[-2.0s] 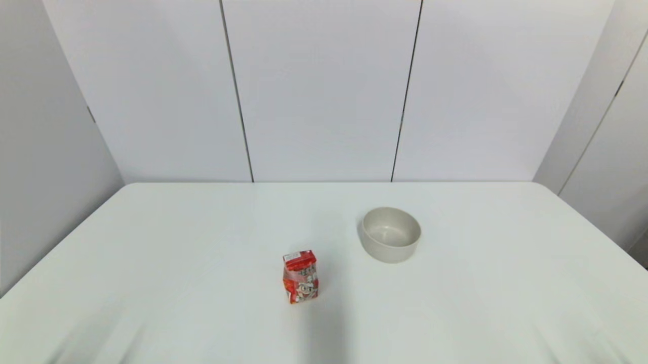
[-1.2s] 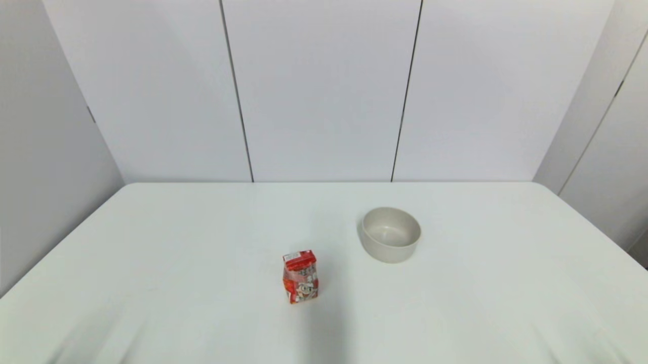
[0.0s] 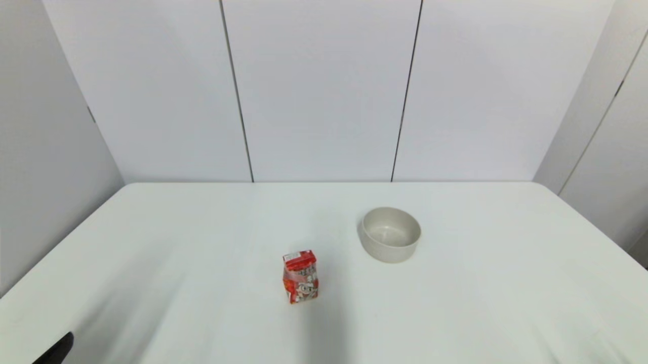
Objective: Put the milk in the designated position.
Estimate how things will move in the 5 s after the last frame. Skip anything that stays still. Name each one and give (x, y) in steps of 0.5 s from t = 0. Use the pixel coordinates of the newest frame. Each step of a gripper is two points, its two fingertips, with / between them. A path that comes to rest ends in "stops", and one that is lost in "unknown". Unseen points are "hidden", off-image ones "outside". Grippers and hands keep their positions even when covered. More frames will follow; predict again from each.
red milk carton: (301, 276) (301, 276) (301, 276) (301, 276) (301, 276) (300, 275) (300, 274) (306, 268) (314, 259) (370, 273) (414, 277)
robot's left gripper: outside/(72, 333) (122, 228)/(165, 276) (224, 223)/(251, 271) (265, 252)/(284, 301) (284, 255)/(302, 300) (295, 256)/(313, 298) (301, 264)/(310, 282) (296, 273)/(301, 282) (309, 251)/(314, 262) (373, 267)/(378, 281) (412, 265)/(418, 279)

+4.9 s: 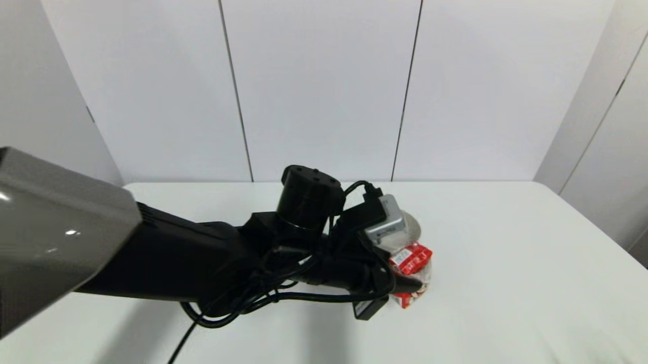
red milk carton: (410, 274) (422, 283) (421, 287) stops
robot's left gripper: (405, 266)/(411, 279) (416, 277)/(422, 289) (413, 277)/(421, 295) (408, 262)/(426, 300) (388, 257)/(411, 306) (313, 240)/(342, 296) (188, 234)/(228, 284) (55, 281)/(119, 311) outside outside outside

